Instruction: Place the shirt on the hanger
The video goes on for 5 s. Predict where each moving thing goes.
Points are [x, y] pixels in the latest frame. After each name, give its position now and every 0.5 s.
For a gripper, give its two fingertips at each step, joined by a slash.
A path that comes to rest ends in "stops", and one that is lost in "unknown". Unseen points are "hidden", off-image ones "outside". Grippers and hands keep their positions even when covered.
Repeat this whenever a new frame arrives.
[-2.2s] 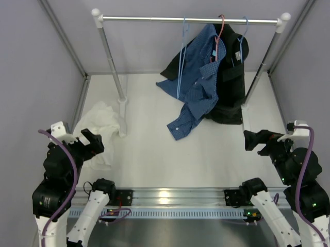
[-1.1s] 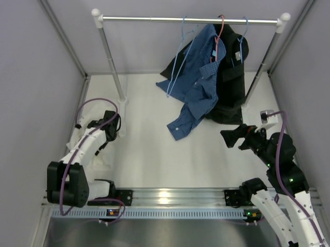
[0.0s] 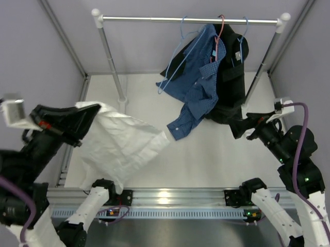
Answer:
white shirt: [119, 145] [136, 158] [135, 159] [135, 157] [140, 153] [165, 138] [165, 148] [167, 147] [169, 145] [165, 141] [157, 139]
robot's left gripper: [99, 101]/[99, 101] [142, 115]/[142, 115] [149, 115]/[160, 107] [93, 117]/[108, 103] [76, 130]/[96, 118] [106, 139]/[124, 134] [120, 145]/[135, 140] [136, 156]/[150, 153] [144, 151]/[144, 151] [139, 138]/[139, 138] [46, 95]/[46, 95]
robot's right gripper: [227, 117]/[246, 113] [209, 144]/[220, 135] [186, 170]/[194, 160] [145, 186]/[152, 165] [146, 171]/[146, 170] [198, 119]/[215, 115] [185, 136]/[205, 128] [179, 163]/[189, 149] [176, 182]/[189, 173] [174, 171]/[174, 171] [218, 128]/[219, 128]

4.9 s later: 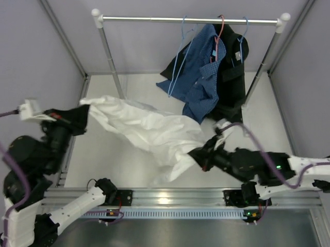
white shirt: [152, 134] [172, 153] [181, 161] [183, 162] [183, 162] [183, 162] [184, 161] [187, 161] stops
robot's left gripper: [88, 103]/[88, 103] [105, 77]/[105, 77] [125, 129]/[125, 129] [126, 129]/[145, 126] [117, 139]/[135, 136] [115, 139]/[134, 136] [128, 141]/[145, 140] [150, 140]/[165, 145] [157, 146]/[170, 147] [164, 147]/[174, 145] [166, 147]/[166, 147]
robot's right gripper: [187, 150]/[188, 150] [229, 116]/[229, 116] [222, 139]/[226, 138] [203, 128]/[219, 119] [183, 176]/[190, 161] [185, 169]/[188, 162] [184, 151]/[185, 150] [180, 126]/[180, 125] stops

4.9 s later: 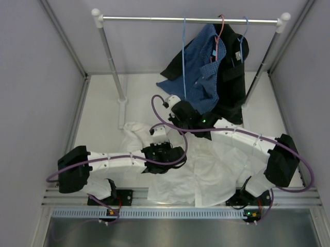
robot's left gripper: [166, 148]/[167, 147] [155, 148]/[167, 146] [164, 146]/[173, 145] [162, 148]/[168, 147] [162, 146]/[162, 146] [155, 143]/[155, 143] [158, 143]/[158, 143] [156, 147]/[156, 147] stops
robot's right gripper: [178, 125]/[179, 125] [182, 126]/[183, 125] [184, 123]/[184, 123] [183, 123]/[183, 123] [181, 125]/[182, 125] [181, 126]/[199, 116] [190, 84]/[208, 76] [195, 69]/[206, 62] [192, 72]/[196, 70] [194, 75]/[195, 74] [196, 68]/[197, 68]

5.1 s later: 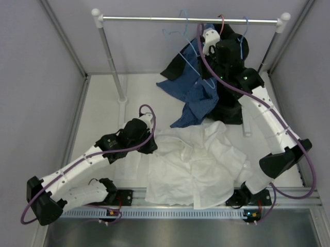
white shirt: [186, 163] [186, 163] [184, 161] [183, 159] [183, 159] [181, 158] [175, 158] [172, 155] [168, 136] [168, 139] [163, 122]
light blue wire hanger: [189, 51] [188, 44] [198, 70] [201, 107] [199, 129] [193, 128] [179, 125] [175, 119] [191, 102] [187, 116] [184, 95]
robot's left gripper: [156, 147]/[156, 147] [155, 144]/[155, 144] [155, 125]/[155, 125] [161, 118]/[161, 118] [163, 118]/[163, 118] [160, 122]/[160, 122] [152, 117]/[152, 117] [158, 118]/[158, 118] [161, 86]/[161, 86] [173, 112]/[173, 112] [123, 73]/[123, 73]
robot's right gripper: [196, 67]/[197, 67] [194, 58]/[195, 57] [209, 83]/[209, 82] [218, 135]/[218, 134] [216, 143]/[216, 142] [205, 139]/[205, 139] [193, 135]/[193, 135] [183, 126]/[183, 126] [202, 114]/[203, 113] [199, 128]/[199, 128] [203, 100]/[203, 100]

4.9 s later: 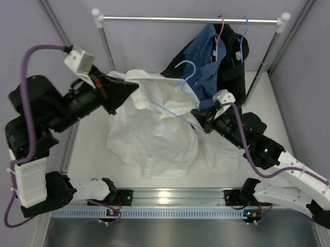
white shirt: [162, 125] [165, 113] [166, 136] [165, 139] [159, 140] [160, 141] [160, 143] [160, 143] [159, 143] [158, 141] [156, 141]
light blue wire hanger: [179, 99] [199, 84] [188, 123] [178, 127] [169, 123] [180, 121] [185, 121] [185, 121] [186, 120] [187, 119] [186, 123]
robot's left gripper: [139, 83]/[139, 83] [159, 72]/[159, 72] [164, 111]/[164, 111] [164, 127]/[164, 127] [136, 105]/[136, 105] [172, 106]/[172, 106] [179, 120]/[179, 120] [173, 112]/[173, 112] [177, 114]/[181, 120] [166, 93]/[177, 117] [169, 82]/[174, 108]
robot's right gripper: [191, 110]/[192, 110] [215, 103]/[216, 103] [202, 140]/[202, 139] [188, 133]/[189, 133] [183, 131]/[184, 130] [198, 126]/[198, 126] [197, 128]/[197, 127] [196, 132]/[196, 131] [195, 127]/[195, 127] [195, 126]/[196, 126] [195, 132]/[195, 132]

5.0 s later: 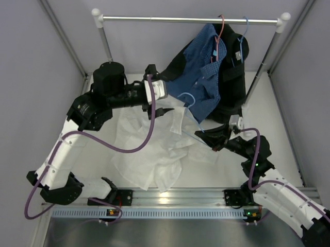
white shirt: [156, 141] [156, 143] [156, 145] [156, 146] [156, 148] [154, 147] [154, 147] [154, 147] [163, 150] [163, 146] [162, 140]
light blue wire hanger: [186, 122] [185, 125] [184, 129] [184, 129] [182, 128] [171, 118] [171, 115] [171, 114] [168, 128] [165, 120] [163, 103]
robot's left gripper: [169, 81]/[174, 108] [177, 100]/[175, 122] [176, 111]/[175, 123] [176, 120]/[176, 123] [175, 122]/[175, 123] [158, 118]/[158, 118] [159, 114]/[160, 115] [160, 113]/[160, 114] [153, 132]/[153, 132] [151, 122]/[151, 122] [152, 103]/[153, 103]
robot's right gripper: [195, 132]/[195, 131] [196, 134]/[196, 133] [195, 137]/[195, 136] [196, 136]/[196, 136] [197, 143]/[205, 121] [204, 141]/[212, 135] [189, 141]/[193, 136] [189, 132]/[189, 132] [208, 112]/[208, 112] [209, 114]/[209, 114] [175, 132]/[175, 132]

